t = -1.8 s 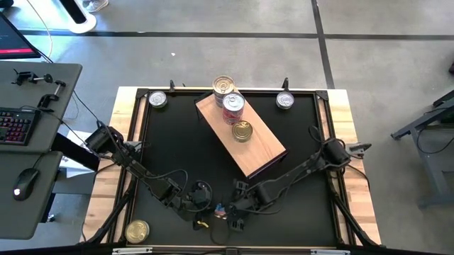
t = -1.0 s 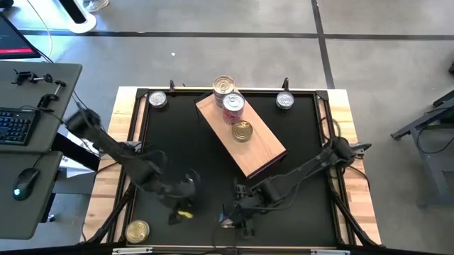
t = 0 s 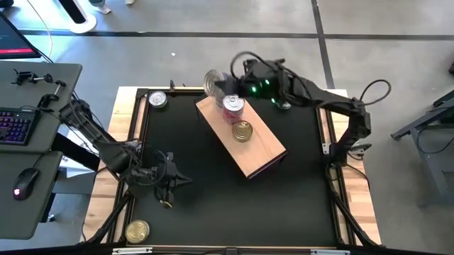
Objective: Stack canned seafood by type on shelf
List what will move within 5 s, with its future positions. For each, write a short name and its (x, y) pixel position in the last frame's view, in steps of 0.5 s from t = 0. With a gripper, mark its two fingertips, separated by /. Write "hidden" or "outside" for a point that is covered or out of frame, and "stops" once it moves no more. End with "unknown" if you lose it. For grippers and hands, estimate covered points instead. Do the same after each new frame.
left gripper: (192, 182)/(192, 179) (200, 190)/(200, 188) (206, 197)/(206, 194) (207, 196)/(207, 194) (208, 195)/(208, 193) (208, 195)/(208, 193) (208, 195)/(208, 193) (207, 196)/(207, 194) (207, 196)/(207, 194) (207, 196)/(207, 194) (206, 203)/(206, 200)
right gripper: (215, 84)/(219, 90) (216, 78)/(220, 86) (217, 74)/(221, 82) (217, 75)/(221, 83) (218, 77)/(222, 83) (217, 80)/(223, 80) (216, 83)/(223, 78) (217, 86)/(226, 74) (219, 89)/(226, 73) (220, 88)/(228, 71) (228, 88)/(237, 74)

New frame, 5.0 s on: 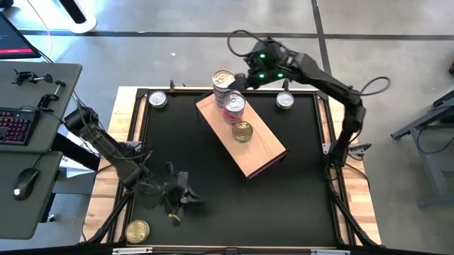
flat gold can: (137, 232) (137, 232) (137, 232) (137, 232) (140, 233) (162, 225) (213, 214) (234, 220) stops
left gripper: (206, 203)/(206, 200) (214, 200)/(214, 198) (177, 222)/(183, 211) (130, 235)/(149, 226) (131, 236)/(150, 226) (155, 232)/(170, 218) (208, 222)/(219, 205) (229, 228)/(237, 210) (234, 231)/(238, 212) stops
right gripper: (228, 88)/(237, 74) (265, 123)/(261, 111) (260, 189)/(254, 181) (277, 216)/(273, 207) (280, 218)/(277, 208) (284, 222)/(282, 211) (282, 221)/(280, 212) (265, 226)/(263, 215) (250, 226)/(250, 217) (244, 224)/(245, 217) (242, 224)/(242, 217)

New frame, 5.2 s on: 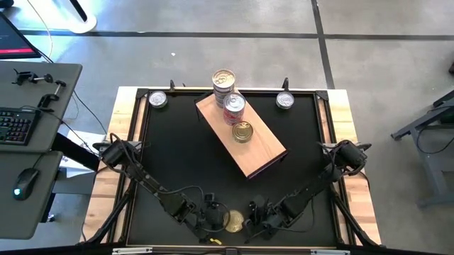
flat gold can: (233, 221) (234, 220) (233, 221) (229, 215) (230, 212) hidden hidden hidden hidden (214, 176) (235, 143)
left gripper: (231, 231)/(236, 211) (231, 230)/(236, 210) (230, 231)/(235, 211) (223, 225)/(229, 205) (209, 225)/(214, 203) (192, 227)/(197, 211) (187, 227)/(193, 216) (187, 225)/(192, 216) (190, 222)/(195, 214) (195, 216)/(198, 209) (197, 204)/(200, 198)
right gripper: (242, 225)/(242, 217) (242, 225)/(242, 217) (240, 227)/(240, 217) (235, 221)/(236, 211) (231, 217)/(232, 204) (224, 211)/(228, 198) (219, 207)/(226, 194) (217, 206)/(225, 193) (212, 196)/(219, 191) (212, 177)/(218, 180) (233, 144)/(237, 147)

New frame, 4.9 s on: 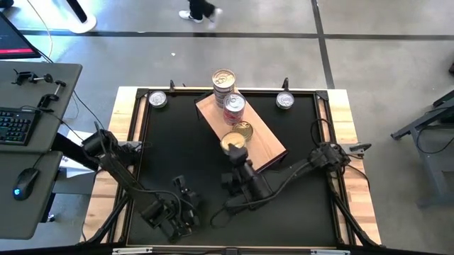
flat gold can: (233, 143) (243, 140) (252, 137) (244, 133) hidden hidden hidden hidden hidden hidden hidden
left gripper: (197, 205)/(200, 199) (196, 198)/(199, 192) (200, 194)/(203, 188) (198, 199)/(201, 194) (196, 205)/(198, 200) stops
right gripper: (231, 145)/(236, 147) (240, 141)/(244, 145) (248, 134)/(255, 139) (240, 130)/(248, 134) (237, 127)/(248, 129) (235, 125)/(249, 127) (235, 124)/(249, 125) (234, 124)/(251, 125) (233, 124)/(252, 125) (232, 126)/(253, 127) (233, 130)/(253, 131)

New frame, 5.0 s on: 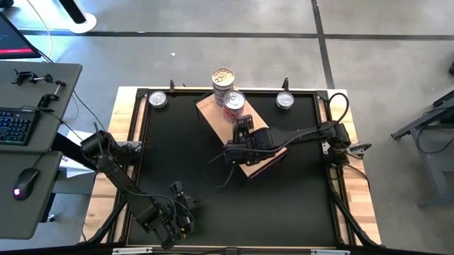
small silver can: (158, 100) (158, 100) (158, 100) hidden hidden (158, 100) (158, 100) hidden (163, 119) hidden hidden
left gripper: (196, 206)/(198, 201) (195, 189)/(195, 185) (200, 173)/(199, 169) (193, 147)/(188, 141) (177, 113)/(165, 106) (167, 106)/(150, 98) (166, 106)/(150, 98) (168, 108)/(152, 101) (170, 122)/(156, 111) (170, 148)/(165, 133) (174, 183)/(177, 166)
right gripper: (233, 130)/(253, 131) (234, 136)/(251, 130) (259, 157)/(267, 146) (274, 169)/(278, 156) (275, 171)/(279, 158) (274, 171)/(279, 158) (271, 168)/(277, 157) (270, 168)/(277, 157) (271, 171)/(277, 158) (268, 174)/(275, 161) (252, 178)/(259, 168)

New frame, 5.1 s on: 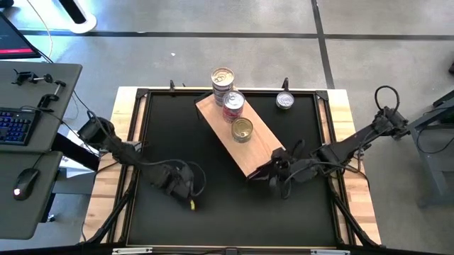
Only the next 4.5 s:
small silver can: hidden (200, 210) (199, 208) (199, 208) (199, 208) (200, 208) (209, 210) (218, 211) stops
left gripper: (175, 190)/(180, 174) (197, 217)/(204, 200) (196, 217)/(201, 199) (197, 218)/(200, 199) (198, 218)/(200, 198) (200, 218)/(202, 198) (207, 220)/(211, 201) (214, 220)/(219, 201) (215, 217)/(220, 198) (214, 217)/(219, 198)
right gripper: (248, 178)/(255, 170) (238, 217)/(239, 208) (228, 233)/(227, 216) (222, 225)/(222, 211) (217, 218)/(217, 206) (212, 214)/(213, 204) (215, 215)/(216, 206) (218, 215)/(219, 207) (219, 213)/(220, 205) (221, 213)/(223, 203)

